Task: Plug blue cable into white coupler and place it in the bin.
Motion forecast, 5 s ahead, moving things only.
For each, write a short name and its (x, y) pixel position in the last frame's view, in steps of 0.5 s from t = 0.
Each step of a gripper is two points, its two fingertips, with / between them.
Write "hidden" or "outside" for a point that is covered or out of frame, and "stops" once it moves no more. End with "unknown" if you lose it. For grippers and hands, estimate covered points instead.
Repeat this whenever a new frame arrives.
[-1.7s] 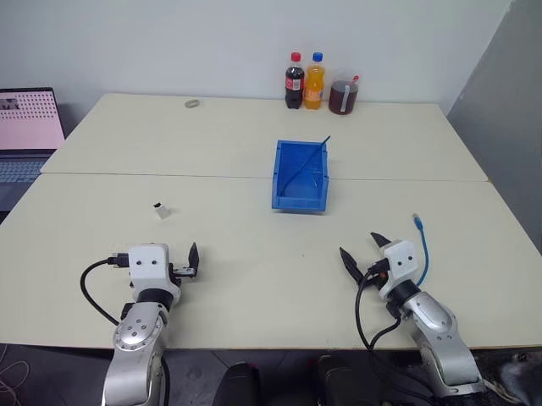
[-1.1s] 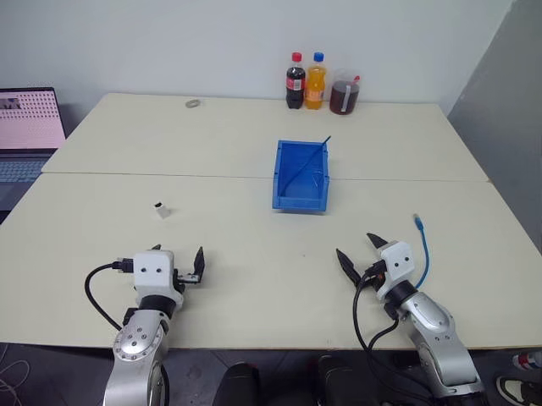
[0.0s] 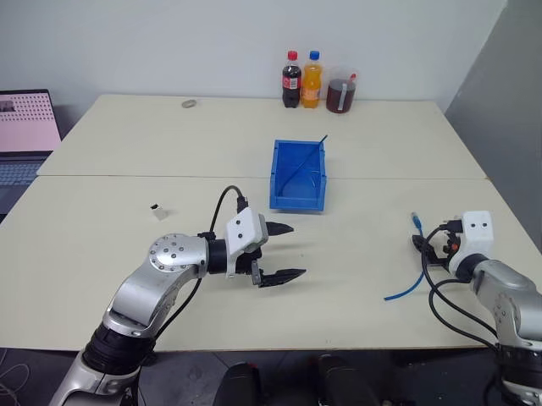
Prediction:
blue network cable: (423, 270) (431, 267) (411, 265) (344, 267) (299, 267) (297, 265) (297, 264) (297, 264) (308, 251) (336, 217) (360, 188)
left gripper: (295, 229)/(307, 271) (288, 232)/(300, 271) (258, 243)/(271, 279) (206, 263)/(221, 296) (191, 266)/(206, 298) (202, 259)/(215, 288) (220, 261)/(228, 282) (238, 262)/(242, 276) (251, 256)/(254, 263) (269, 237)/(272, 244) (285, 221)/(288, 227)
right gripper: (412, 236)/(449, 227) (414, 234)/(429, 228) (379, 239)/(381, 236) (295, 256)/(296, 252) (258, 274)/(257, 258) (274, 283)/(272, 249) (285, 279)/(289, 244) (296, 275)/(305, 239) (300, 268)/(312, 235) (299, 256)/(313, 232) (294, 239)/(309, 224)

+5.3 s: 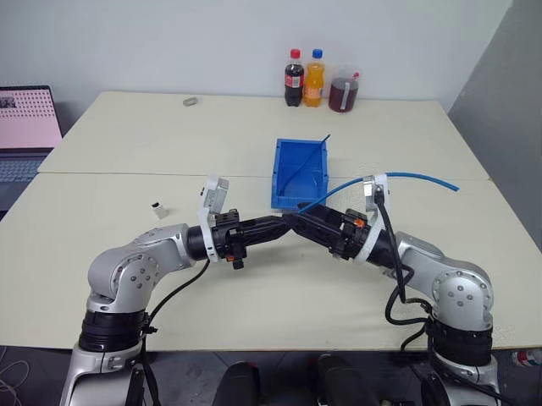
left gripper: (288, 220)/(291, 226) (288, 217)/(291, 224) (291, 219)/(295, 226) (277, 229)/(285, 245) (258, 242)/(272, 268) (181, 236)/(224, 244) (150, 219)/(195, 216) (137, 218)/(180, 207) (137, 218)/(178, 205) (149, 213)/(168, 206) (151, 213)/(164, 207)
right gripper: (283, 217)/(297, 205) (280, 217)/(287, 208) (285, 213)/(287, 210) (285, 212)/(287, 208) (285, 210)/(287, 206) (281, 219)/(284, 215) stops

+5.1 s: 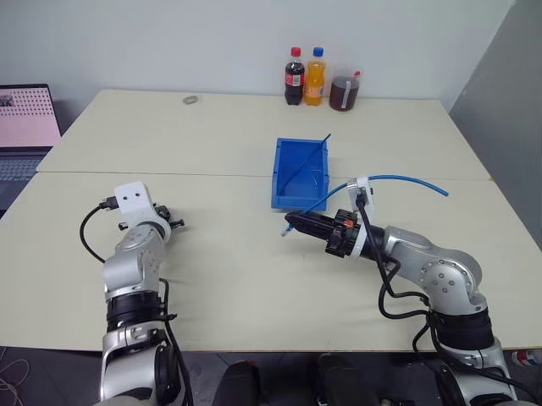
blue network cable: (359, 180) (381, 198) (370, 213) (324, 222) (318, 233) (315, 234) (299, 229) (296, 228) (313, 212) (342, 159) (346, 127)
white coupler: hidden (244, 239) (259, 273) (262, 277) (259, 278) (259, 278) (258, 279) (258, 281) (266, 267) (284, 216) (296, 181)
left gripper: (151, 213)/(163, 207) (246, 233)/(254, 246) (261, 266)/(265, 285) (263, 270)/(268, 288) (261, 271)/(265, 288) (261, 271)/(266, 288) (260, 272)/(265, 289) (260, 272)/(262, 293) (252, 255)/(256, 285) (239, 211)/(256, 242) (240, 180)/(263, 208)
right gripper: (285, 217)/(287, 213) (302, 242)/(305, 237) (293, 257)/(296, 250) (257, 261)/(260, 253) (249, 271)/(253, 264) (250, 271)/(253, 265) (247, 272)/(251, 265) (250, 273)/(253, 267) (263, 256)/(265, 250) (285, 200)/(288, 195) (300, 160)/(303, 156)

